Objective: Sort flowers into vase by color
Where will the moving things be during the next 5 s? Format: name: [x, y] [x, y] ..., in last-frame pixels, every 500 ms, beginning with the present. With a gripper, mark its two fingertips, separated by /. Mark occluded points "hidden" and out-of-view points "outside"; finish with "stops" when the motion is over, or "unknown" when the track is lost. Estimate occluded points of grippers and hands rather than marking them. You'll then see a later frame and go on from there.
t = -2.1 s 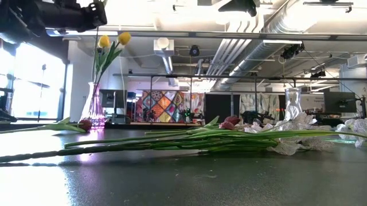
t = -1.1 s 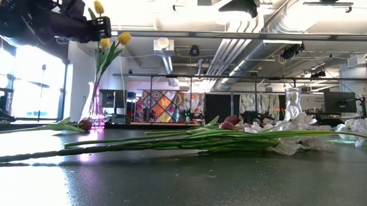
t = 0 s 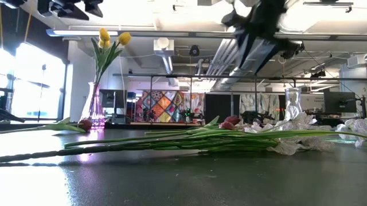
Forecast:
red tulip: [244, 130] [244, 130] [244, 130] [242, 129] [260, 84] [285, 37] [295, 34] [302, 32] [301, 36] [291, 50] [287, 60]
white flower bunch with long green stem: [212, 142] [212, 142] [212, 142] [221, 140] [253, 146] stops
left gripper: [103, 16]/[89, 19] [106, 9]/[94, 14] [122, 15]/[115, 24] [138, 34]/[131, 42] [140, 39]/[133, 48] [139, 48]/[130, 57] [143, 59]/[133, 69] [147, 67]/[137, 79] [150, 67]/[139, 78] [149, 70]/[139, 81] [130, 82]/[119, 90]
right gripper: [239, 68]/[255, 74] [217, 104]/[236, 110] [213, 125]/[230, 127] [222, 130]/[227, 130] [239, 66]/[243, 66] [272, 8]/[276, 9] [290, 7]/[294, 8] [304, 7]/[309, 8] [301, 15]/[305, 15] [287, 27]/[291, 26] [286, 20]/[290, 20]

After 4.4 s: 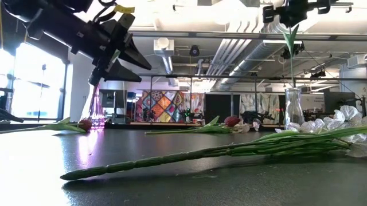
red tulip: [291, 49] [288, 59] [284, 69] [281, 79] stops
red tulip: [50, 127] [50, 127] [50, 127] [50, 127] [50, 127] [52, 128] [104, 85] [161, 34] [172, 27] [183, 19] [196, 6]
left gripper: [151, 68]/[142, 80] [133, 80]/[122, 89] [114, 92]/[102, 97] [94, 105]/[81, 106] [52, 122]/[38, 120] [43, 133]/[38, 133] [113, 85]/[110, 86] [168, 27]/[166, 31] [178, 19]/[177, 24] [185, 18]/[184, 24] [191, 19]/[188, 26]
right gripper: [287, 27]/[291, 27] [286, 21]/[290, 21] [284, 14]/[289, 14] [283, 8]/[287, 9] [282, 7]/[287, 8] [284, 5]/[288, 5] [267, 15]/[271, 16] outside [217, 0]/[222, 0] [206, 0]/[212, 1] [197, 1]/[200, 3]

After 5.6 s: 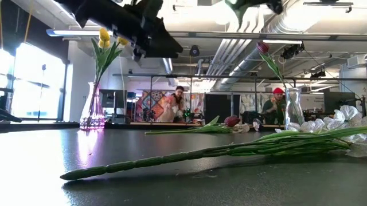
red tulip: [239, 8] [278, 13] [298, 23] [305, 21] [300, 31] [298, 44] [299, 66] [295, 107] [299, 125] stops
left gripper: [183, 50]/[178, 57] [197, 60]/[192, 68] [210, 61]/[203, 68] [201, 72]/[193, 77] [195, 82]/[188, 86] [192, 88]/[185, 91] [191, 90]/[184, 93] [190, 92]/[182, 95] [190, 93]/[182, 96] [187, 96]/[180, 99] [185, 98]/[178, 101]
right gripper: [233, 6]/[237, 7] [274, 3]/[278, 3] [295, 3]/[299, 3] [304, 0]/[308, 0] [295, 14]/[299, 13] [289, 25]/[294, 23] [286, 30]/[295, 26] [285, 26]/[290, 26] [289, 28]/[297, 29] [292, 56]/[299, 55] [307, 60]/[316, 60]

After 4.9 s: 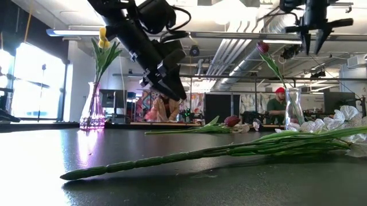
red tulip: [281, 79] [277, 79] [273, 79] [271, 78] stops
clear glass vase: [294, 110] [290, 110] [286, 110] [284, 110] stops
left gripper: [186, 98]/[178, 101] [182, 101]/[176, 103] [179, 104]/[173, 106] [180, 103]/[176, 105] [182, 102]/[177, 104] [181, 102]/[177, 105] [182, 102]/[177, 104] [184, 100]/[179, 102] stops
right gripper: [307, 55]/[316, 55] [307, 81]/[315, 81] [306, 106]/[314, 107] [304, 124]/[312, 125] [301, 127]/[307, 128] [300, 128]/[305, 128] [299, 118]/[303, 118] [293, 100]/[298, 101] [299, 119]/[309, 121] [295, 123]/[304, 125] [293, 126]/[301, 128]

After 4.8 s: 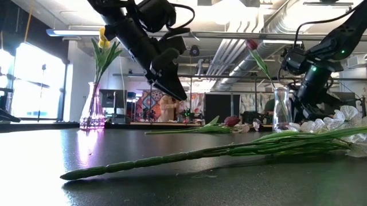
red tulip: [299, 125] hidden hidden hidden hidden hidden hidden [288, 83] [277, 54] [266, 25] [236, 1]
left gripper: [186, 98]/[181, 101] [185, 99]/[180, 102] [184, 100]/[179, 103] [183, 101]/[178, 104] [184, 101]/[179, 103] [185, 100]/[179, 103] [185, 100]/[179, 102] [185, 100]/[179, 102] [192, 78]/[185, 85] [198, 57]/[192, 68] [206, 22]/[197, 37]
right gripper: [293, 126]/[302, 128] [293, 126]/[301, 128] [294, 127]/[301, 128] [294, 128]/[300, 129] [296, 128]/[301, 129] [297, 128]/[301, 128] [294, 115]/[298, 116] [285, 84]/[288, 85] [273, 54]/[276, 56] [261, 24]/[263, 27] [235, 0]/[238, 1]

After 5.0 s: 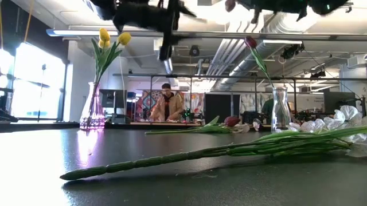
red tulip: [236, 1] [232, 3] [241, 3] [232, 6] [227, 8] [223, 14] [221, 20] hidden hidden hidden [290, 7]
left gripper: [206, 22]/[197, 37] outside outside [210, 24]/[204, 25] [216, 12]/[213, 16] [214, 14]/[212, 18] [207, 12]/[206, 14] [206, 0]/[204, 0] [206, 8]/[205, 10] [204, 29]/[201, 34] [201, 46]/[199, 54]
right gripper: [235, 0]/[238, 1] [232, 0]/[235, 0] [243, 3]/[246, 5] [240, 8]/[244, 10] [239, 8]/[242, 10] [241, 4]/[246, 5] [245, 0]/[251, 0] outside outside outside [286, 4]/[290, 4]

